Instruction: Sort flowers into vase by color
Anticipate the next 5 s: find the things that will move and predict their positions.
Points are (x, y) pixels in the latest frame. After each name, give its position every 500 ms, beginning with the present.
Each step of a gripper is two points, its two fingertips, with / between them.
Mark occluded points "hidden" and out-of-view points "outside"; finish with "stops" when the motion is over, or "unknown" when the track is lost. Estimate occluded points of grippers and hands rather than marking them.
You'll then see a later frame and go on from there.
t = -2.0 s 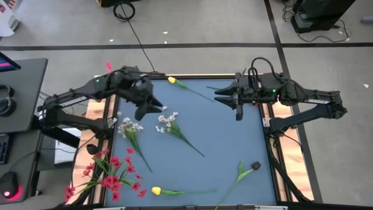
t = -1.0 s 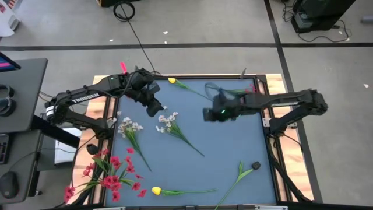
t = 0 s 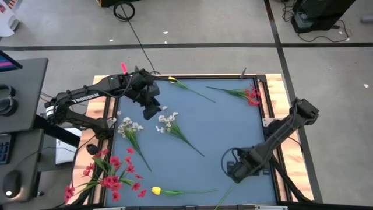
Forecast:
black tulip: (240, 178) (238, 173) (236, 169) (234, 164) (221, 140) (209, 119) (196, 101) (188, 90) (187, 88) (174, 84) (159, 87)
robot's left gripper: (159, 105)/(161, 110) (159, 105)/(161, 110) (159, 105)/(161, 110) (160, 104)/(162, 109) (159, 104)/(161, 109) (164, 100)/(164, 105) (176, 98)/(175, 106) (185, 97)/(184, 102) (186, 98)/(186, 98) (175, 92)/(175, 92) (162, 94)/(162, 94)
robot's right gripper: (244, 174)/(250, 175) (237, 184)/(242, 185) (236, 177)/(240, 176) (230, 166)/(233, 164) (223, 156)/(224, 156) (202, 120)/(202, 120) (187, 102)/(187, 102) (184, 96)/(184, 96) (184, 94)/(184, 94) (201, 99)/(202, 96) (220, 105)/(220, 101)

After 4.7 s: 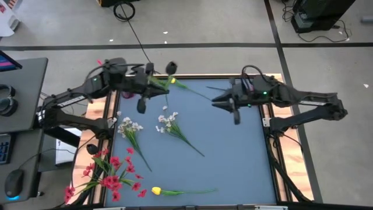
black tulip: (166, 83) (155, 90) (146, 97) (126, 99) (98, 109) (89, 130) (102, 134) (108, 130) (108, 123) (107, 116) (121, 114)
robot's left gripper: (169, 92)/(169, 92) (158, 98)/(158, 98) (155, 105)/(155, 105) (144, 109)/(144, 109) (120, 110)/(119, 110) (105, 143)/(105, 143) (116, 147)/(116, 147) (113, 149)/(112, 149) (113, 138)/(113, 138) (112, 135)/(112, 135) (130, 127)/(129, 127)
robot's right gripper: (212, 105)/(212, 101) (221, 104)/(220, 101) (218, 105)/(218, 102) stops

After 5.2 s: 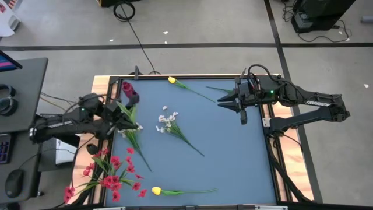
black tulip: (128, 113) (116, 129) (105, 143) (97, 147) (89, 152) (89, 160) (86, 169) stops
robot's left gripper: (138, 128)/(138, 128) (140, 147)/(140, 147) (114, 160)/(114, 160) (100, 164)/(100, 164) (101, 170)/(101, 171) (103, 176)/(103, 176) (109, 175)/(100, 178) (107, 173)/(93, 177) (109, 162)/(95, 169) (123, 126)/(116, 139) (149, 115)/(147, 125)

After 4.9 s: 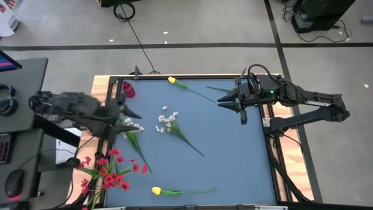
robot's left gripper: (141, 118)/(139, 128) (157, 99)/(159, 107) (157, 100)/(160, 105) (147, 102)/(152, 106) (149, 102)/(154, 107) (152, 103)/(157, 107) (154, 104)/(159, 108) (153, 100)/(159, 105) (153, 99)/(158, 104) stops
robot's right gripper: (218, 105)/(217, 101) (217, 101)/(216, 97) (213, 75)/(214, 73) (198, 114)/(200, 112) (204, 135)/(209, 129) (222, 100)/(230, 102) (224, 89)/(227, 95) (231, 93)/(232, 99) (229, 94)/(230, 98) (226, 89)/(227, 93) (227, 93)/(228, 97)

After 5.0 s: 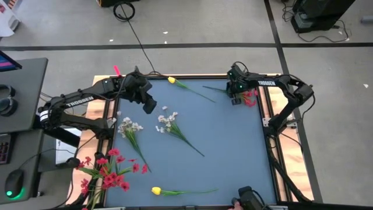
red flower bunch: (237, 94) (233, 88) (217, 80) (199, 73) (182, 77) (177, 76) (173, 78) (167, 81) (158, 86) (143, 95) (129, 103)
robot's left gripper: (152, 97)/(156, 102) (153, 96)/(157, 101) (155, 95)/(159, 100) (171, 98)/(173, 104) (182, 95)/(184, 105) (184, 97)/(184, 100) (180, 102)/(180, 102) (172, 98)/(172, 99) (164, 104)/(164, 104) (151, 109)/(151, 110) (142, 121)/(142, 121)
robot's right gripper: (227, 93)/(228, 97) (228, 92)/(229, 93) (216, 88)/(216, 88) (196, 88)/(196, 88) (183, 95)/(183, 95) (181, 96)/(181, 95) (192, 90)/(194, 84) (221, 86)/(223, 80) (222, 87)/(223, 81) (219, 88)/(220, 81) (218, 86)/(220, 80)

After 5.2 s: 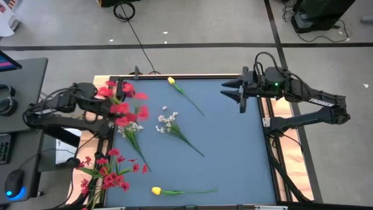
black tulip: (85, 170) (85, 170) (85, 170) (85, 170) (85, 170) (85, 170) (85, 170) (85, 171) (83, 172) (79, 176) (83, 174)
red flower bunch: (124, 107) (111, 110) (98, 114) (87, 119) (86, 124) (97, 128) (106, 132) (100, 140) (88, 146) (87, 147) (92, 149)
robot's left gripper: (137, 120)/(137, 120) (129, 118)/(129, 119) (123, 128)/(123, 128) (112, 127)/(112, 127) (101, 144)/(101, 145) (108, 150)/(107, 151) (120, 151)/(119, 151) (103, 166)/(102, 166) (99, 168)/(99, 169) (100, 169)/(99, 169) (105, 171)/(104, 171)

